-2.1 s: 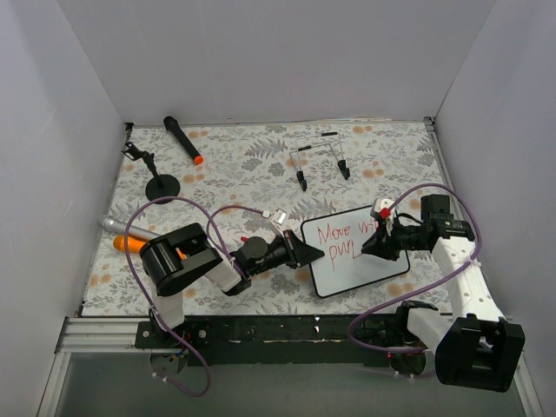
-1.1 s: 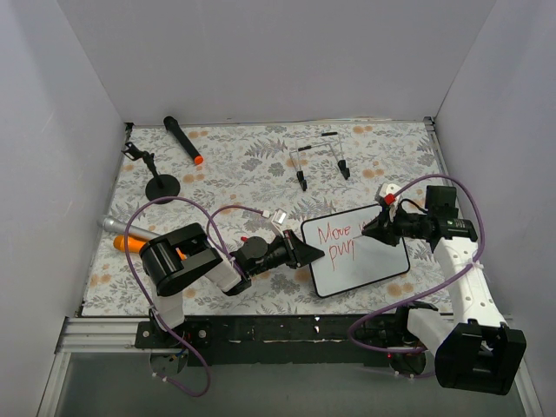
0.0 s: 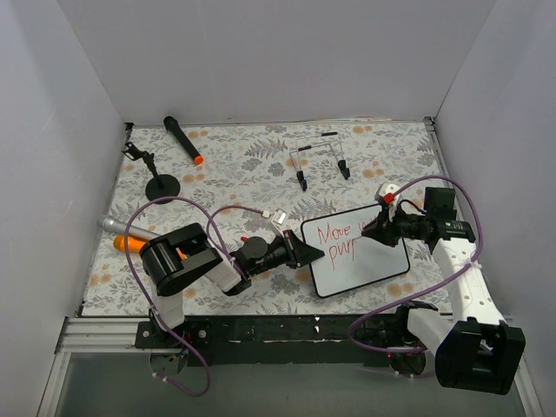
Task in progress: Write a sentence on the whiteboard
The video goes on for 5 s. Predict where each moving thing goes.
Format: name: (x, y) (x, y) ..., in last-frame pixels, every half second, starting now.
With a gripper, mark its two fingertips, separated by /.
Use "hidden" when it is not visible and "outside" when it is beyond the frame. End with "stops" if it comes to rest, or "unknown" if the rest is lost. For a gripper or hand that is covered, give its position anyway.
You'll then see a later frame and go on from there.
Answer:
red marker pen: (367, 232) (370, 233) (371, 238) (369, 242) (371, 238) (376, 232) (380, 232) (379, 234) stops
robot's right gripper: (362, 230)/(363, 228) (364, 230)/(365, 229) (365, 236)/(366, 234) (362, 240)/(363, 238) (362, 233)/(363, 231) (369, 228)/(370, 227) (376, 228)/(377, 226) (374, 233)/(375, 231) stops

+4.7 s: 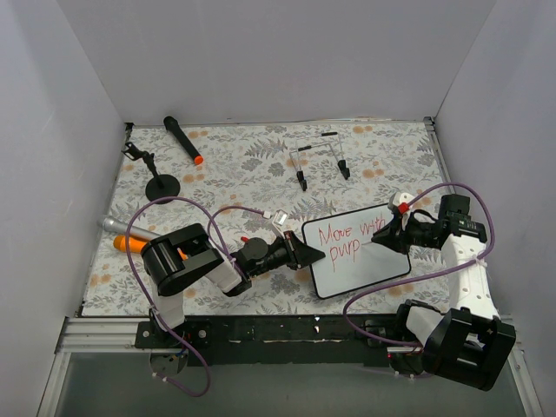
red marker pen: (377, 239) (375, 235) (377, 232) (379, 235) (377, 235) (376, 235) (378, 233) (386, 229) stops
robot's right gripper: (372, 236)/(373, 235) (370, 233)/(371, 231) (372, 230)/(373, 228) (374, 233)/(375, 231) (372, 239)/(373, 237) (370, 236)/(370, 235) (371, 229)/(372, 228) (383, 226)/(384, 224) (384, 226)/(385, 225) (384, 229)/(385, 227) (382, 230)/(383, 229)

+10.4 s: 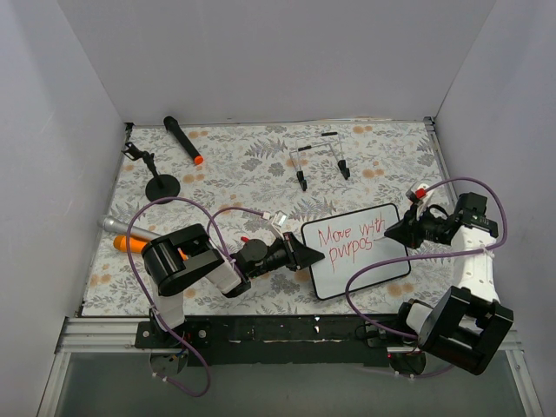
small whiteboard: (356, 251) (356, 251) (356, 251) (356, 251) (356, 251) (356, 251) (356, 251) (353, 251) (347, 250) (344, 247) (340, 243)
red marker pen: (390, 233) (390, 233) (392, 230) (392, 228) (389, 231) (390, 236) (392, 233) (385, 232) (374, 236) (368, 239) (355, 247)
robot's left gripper: (323, 255)/(324, 255) (323, 255)/(324, 255) (323, 255)/(324, 255) (323, 255)/(324, 255) (323, 255)/(324, 255) (323, 255)/(324, 255) (323, 255)/(324, 255) (320, 255)/(321, 255) (314, 254)/(315, 254) (314, 253)/(315, 253) (309, 248)/(310, 249)
robot's right gripper: (385, 231)/(386, 229) (385, 231)/(386, 230) (388, 228)/(390, 226) (388, 225)/(389, 224) (382, 229)/(383, 227) (384, 235)/(385, 234) (390, 228)/(391, 227) (380, 230)/(381, 229) (367, 234)/(368, 232) (362, 236)/(363, 234) (349, 245)/(349, 243)

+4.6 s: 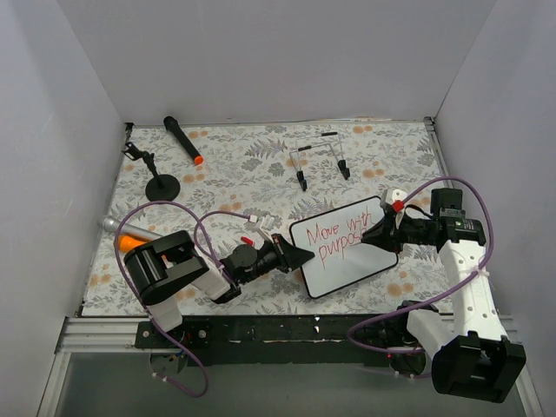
small whiteboard: (344, 247) (338, 242) (332, 237) stops
red marker pen: (367, 240) (351, 250) (335, 260) (330, 262) (328, 260) (328, 258) (330, 266) (331, 268) (330, 266) (328, 260) (329, 255)
robot's left gripper: (313, 252)/(313, 252) (307, 248)/(308, 248) (304, 245)/(305, 244) stops
robot's right gripper: (360, 237)/(361, 235) (344, 249)/(344, 247) (327, 265)/(327, 263) (320, 260)/(320, 258) (320, 259)/(319, 257) (320, 260)/(319, 258) (323, 268)/(322, 266) (323, 272)/(323, 269) (323, 269)/(322, 267) (321, 261)/(320, 259) (322, 254)/(321, 252)

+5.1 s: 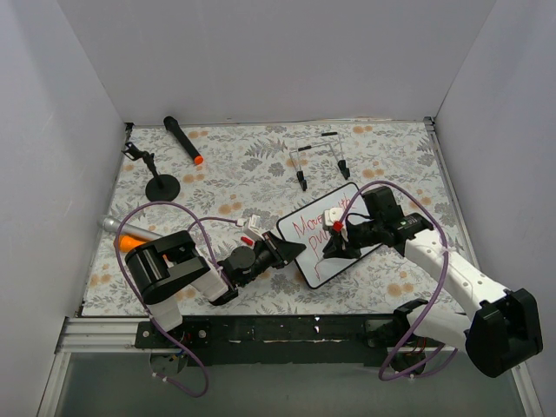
red marker pen: (329, 254) (334, 262) (336, 259) (337, 256) (339, 251) (339, 251) (337, 254) (337, 250) (343, 245) stops
robot's right gripper: (322, 254)/(322, 252) (327, 263)/(326, 261) (330, 264)/(330, 261) (329, 258)/(328, 256) (332, 247)/(332, 245) (334, 255)/(334, 253) (331, 259)/(331, 257) (329, 250)/(329, 248) (336, 245)/(337, 243) (336, 245)/(336, 243) (338, 250)/(338, 248)

